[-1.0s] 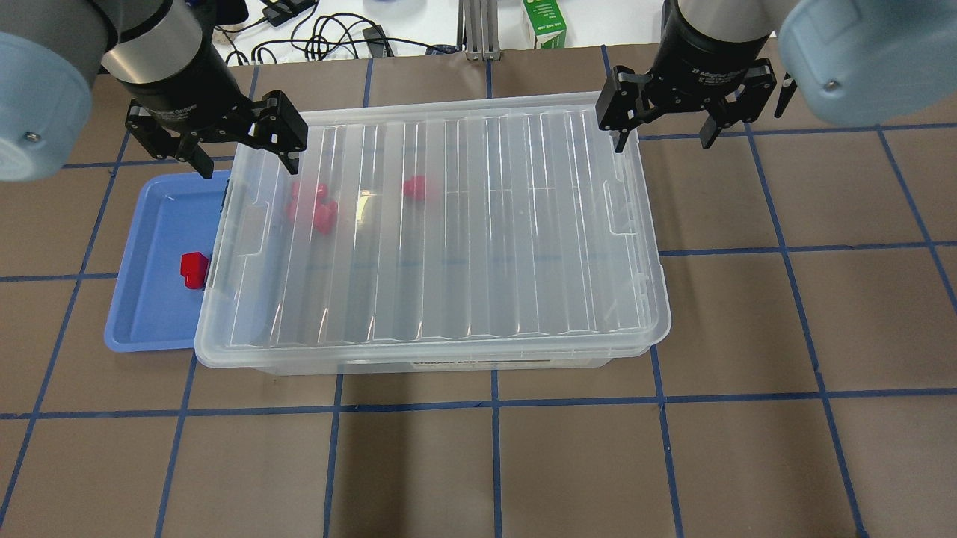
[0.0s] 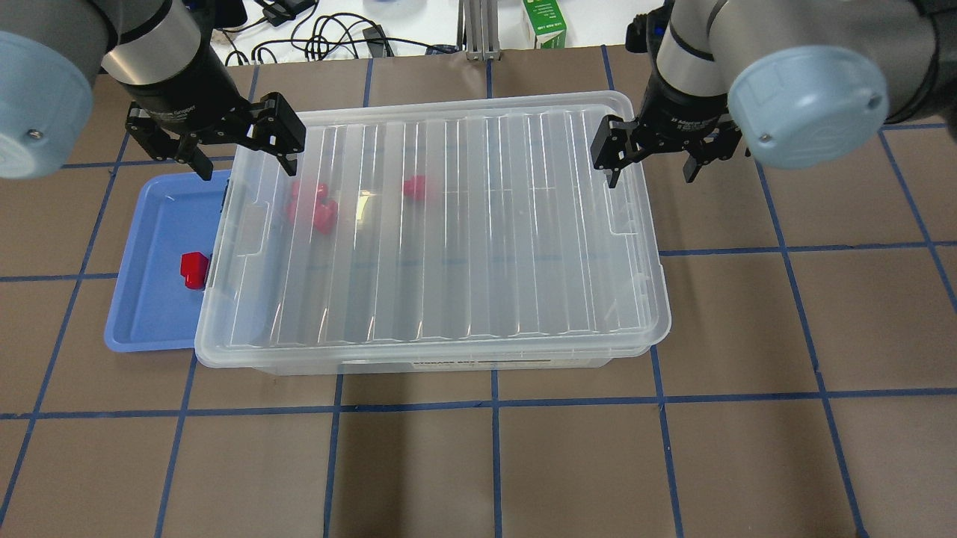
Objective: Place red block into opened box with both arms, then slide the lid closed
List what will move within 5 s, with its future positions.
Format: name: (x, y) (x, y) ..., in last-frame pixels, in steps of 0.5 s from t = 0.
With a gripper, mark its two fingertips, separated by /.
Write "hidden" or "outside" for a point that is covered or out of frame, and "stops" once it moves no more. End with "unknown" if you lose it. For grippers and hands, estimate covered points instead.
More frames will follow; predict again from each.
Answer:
clear plastic lid: (435, 229) (450, 227) (466, 226) (515, 222) (557, 220) (582, 220) stops
red block: (194, 271) (194, 271) (194, 271) (194, 271) (194, 271) (194, 271) (188, 271) (159, 238) (199, 197) (273, 220) (298, 260)
robot's left gripper: (214, 173)/(290, 168) (146, 176)/(217, 167) (97, 213)/(159, 205) (116, 250)/(170, 243) (145, 271)/(195, 264) (164, 280)/(212, 270) (179, 275)/(206, 269) (158, 240)/(178, 236) (198, 194)/(221, 192) (275, 221)/(297, 220) (297, 261)/(318, 260)
robot's right gripper: (615, 180)/(685, 176) (624, 202)/(688, 199) (668, 202)/(732, 194) (710, 199)/(777, 187) (765, 193)/(834, 182) (785, 192)/(856, 182) (779, 169)/(852, 162) (742, 121)/(825, 125) (678, 125)/(760, 127) (674, 131)/(757, 132) (674, 133)/(756, 133)

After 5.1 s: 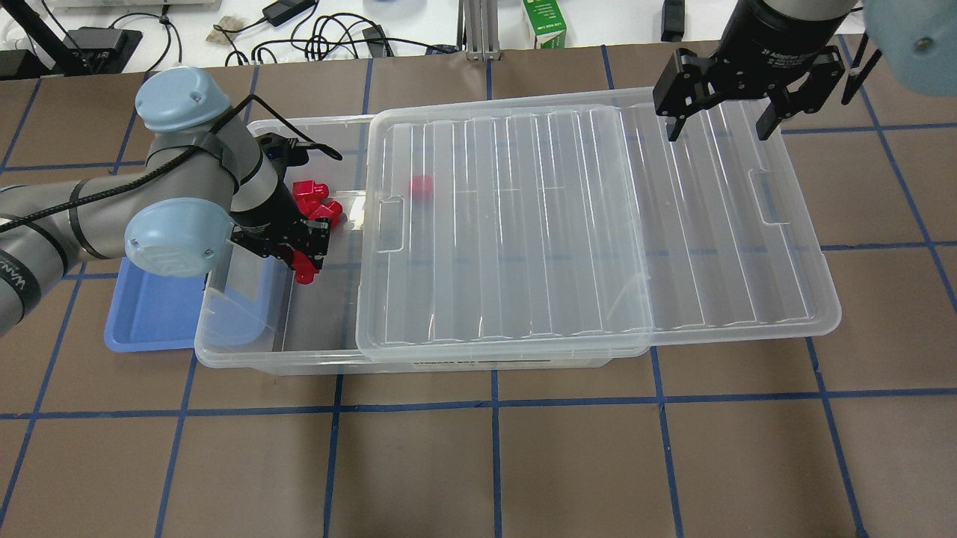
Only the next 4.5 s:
clear plastic lid: (583, 220) (583, 220) (583, 220) (583, 220) (581, 219) (575, 219) (557, 219) (516, 221) (479, 224) (462, 226)
red block: (302, 266) (309, 275) (318, 286) (329, 294) stops
robot's left gripper: (299, 264)/(319, 263) (305, 274)/(325, 274) (309, 284)/(328, 283) (289, 270)/(333, 268) (259, 231)/(319, 229) (222, 181)/(292, 179) (209, 171)/(282, 169) stops
robot's right gripper: (674, 133)/(756, 133) (707, 130)/(788, 127) (842, 129)/(920, 122) (883, 171)/(954, 165) (837, 208)/(900, 203) (808, 207)/(870, 200) (774, 204)/(834, 196) (734, 205)/(792, 194) (685, 204)/(746, 196) (677, 183)/(739, 177)

